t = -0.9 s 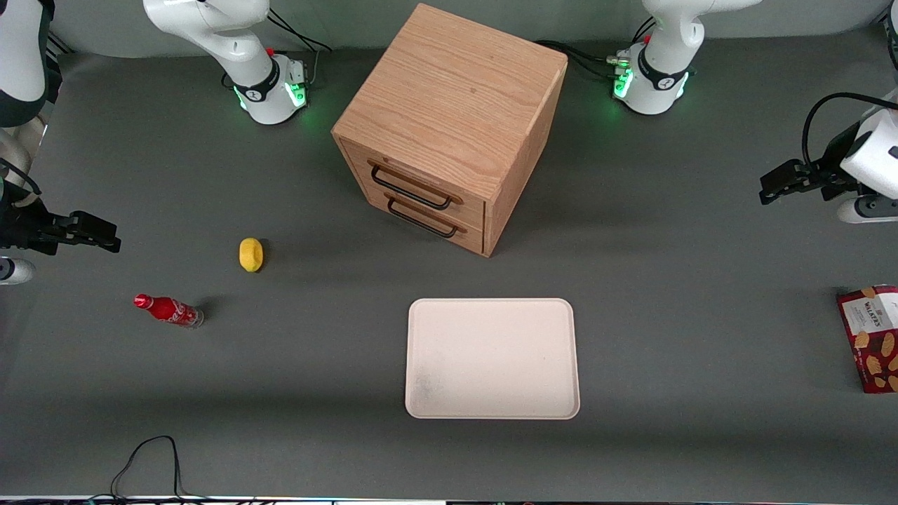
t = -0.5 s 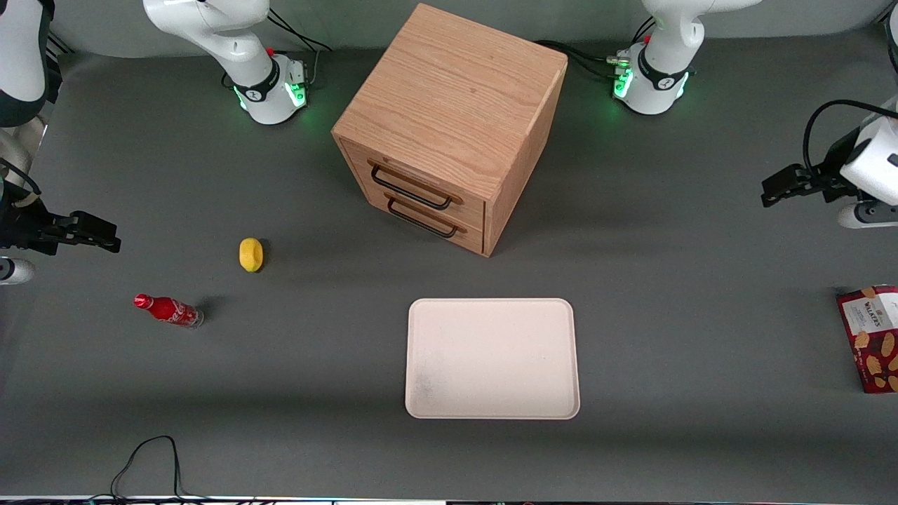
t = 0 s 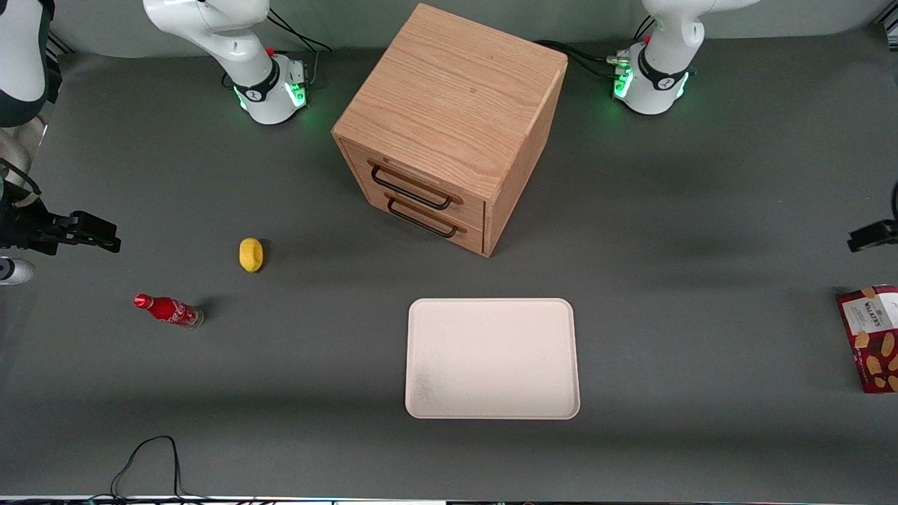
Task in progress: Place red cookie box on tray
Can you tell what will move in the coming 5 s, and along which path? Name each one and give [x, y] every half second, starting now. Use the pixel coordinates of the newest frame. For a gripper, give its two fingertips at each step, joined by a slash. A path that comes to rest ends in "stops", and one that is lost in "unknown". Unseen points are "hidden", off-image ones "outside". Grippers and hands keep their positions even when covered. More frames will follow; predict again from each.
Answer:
red cookie box: [876, 339] [876, 339] [876, 339] [876, 339] [871, 335] [858, 319] [769, 310] [625, 324] [573, 353] [566, 359] [566, 350]
right gripper: [852, 233]/[849, 247] outside outside outside [884, 329]/[892, 335] [869, 313]/[880, 319] [772, 303]/[787, 308] [616, 316]/[637, 318] [558, 346]/[584, 346] stops

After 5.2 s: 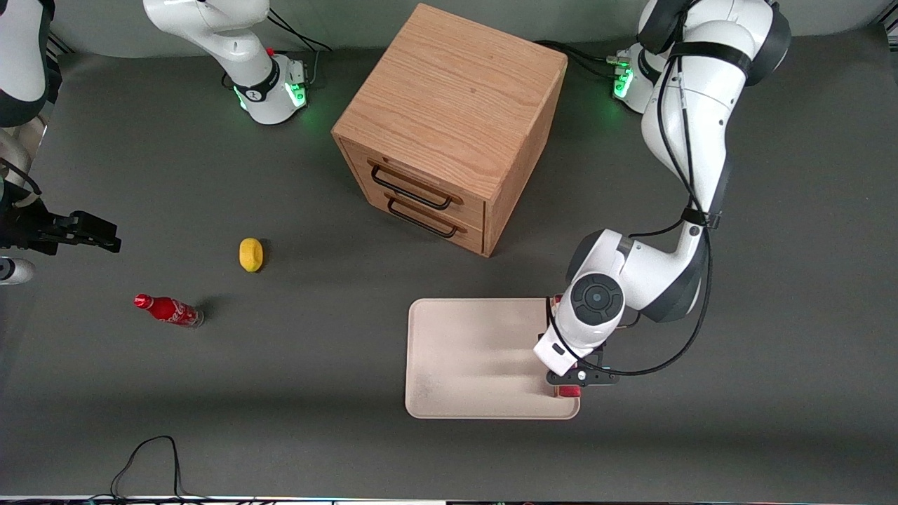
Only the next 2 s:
right gripper: [551, 344]/[577, 344] [548, 348]/[576, 348] [543, 351]/[581, 351] [639, 300]/[664, 308] [770, 230]/[773, 247]

